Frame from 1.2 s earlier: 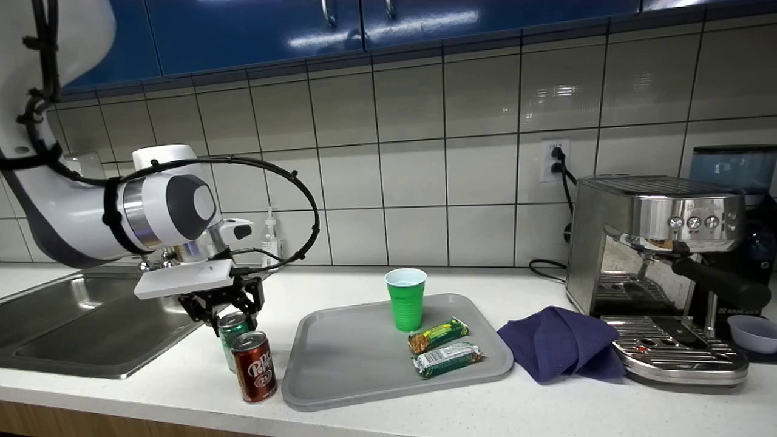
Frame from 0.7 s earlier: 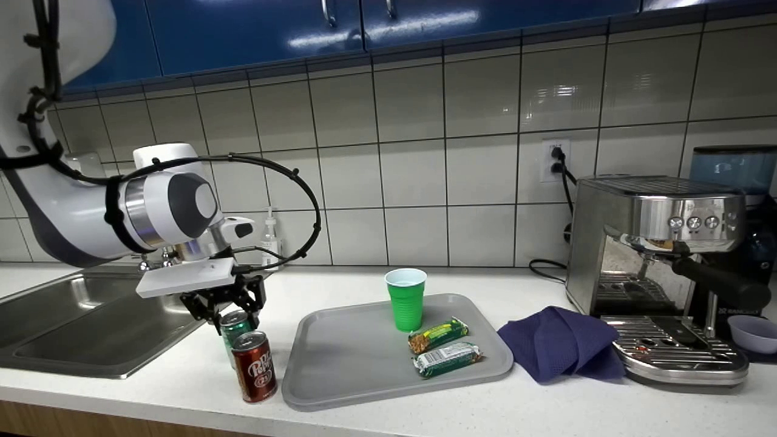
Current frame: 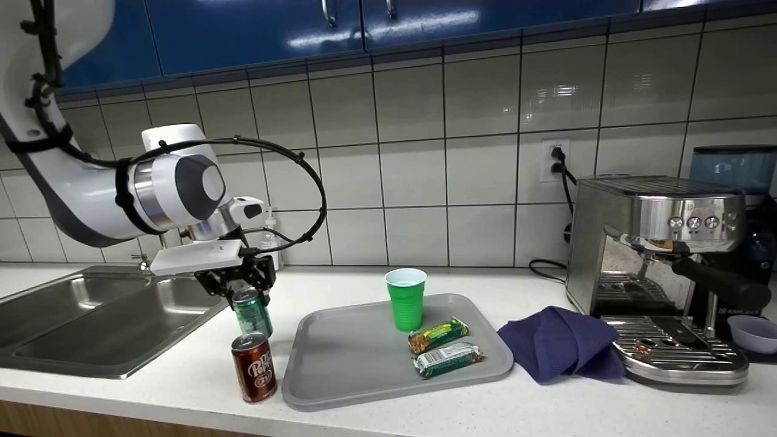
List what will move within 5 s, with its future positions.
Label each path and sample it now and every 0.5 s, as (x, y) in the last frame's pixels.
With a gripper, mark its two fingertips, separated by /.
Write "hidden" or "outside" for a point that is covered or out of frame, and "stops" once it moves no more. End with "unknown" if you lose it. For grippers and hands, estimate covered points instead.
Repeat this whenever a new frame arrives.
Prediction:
green soda can: (253, 316) (275, 307) (298, 298) (316, 300) (330, 316) (337, 326) stops
gripper: (265, 302)/(237, 307) (288, 287)/(261, 291) (311, 282)/(286, 284) (328, 288)/(304, 289) (344, 303)/(320, 304) (350, 316)/(325, 316) (356, 310)/(322, 311) (358, 304)/(322, 305) (356, 294)/(321, 295) (354, 280)/(318, 282) (345, 269)/(309, 271)

